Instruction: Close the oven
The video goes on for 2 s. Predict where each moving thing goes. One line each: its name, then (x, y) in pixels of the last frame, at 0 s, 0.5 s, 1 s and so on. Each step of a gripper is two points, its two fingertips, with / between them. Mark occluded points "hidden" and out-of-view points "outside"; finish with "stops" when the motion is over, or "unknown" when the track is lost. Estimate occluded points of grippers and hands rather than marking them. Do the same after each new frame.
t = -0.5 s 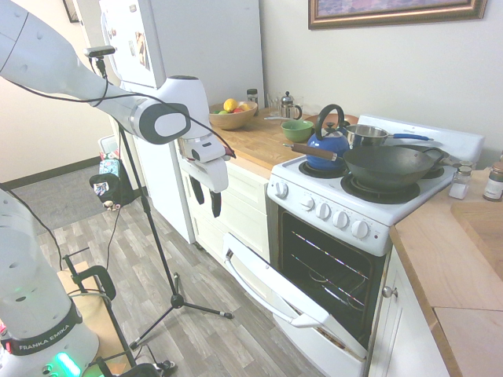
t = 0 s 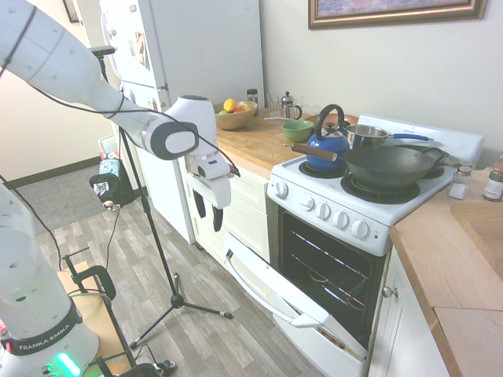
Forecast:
white oven door: (296, 301) (296, 301) (298, 299) (305, 293) (312, 286)
robot gripper: (203, 217)/(217, 231) (215, 243)/(228, 258) (227, 262)/(241, 277) (241, 247)/(256, 260) (255, 233)/(272, 243)

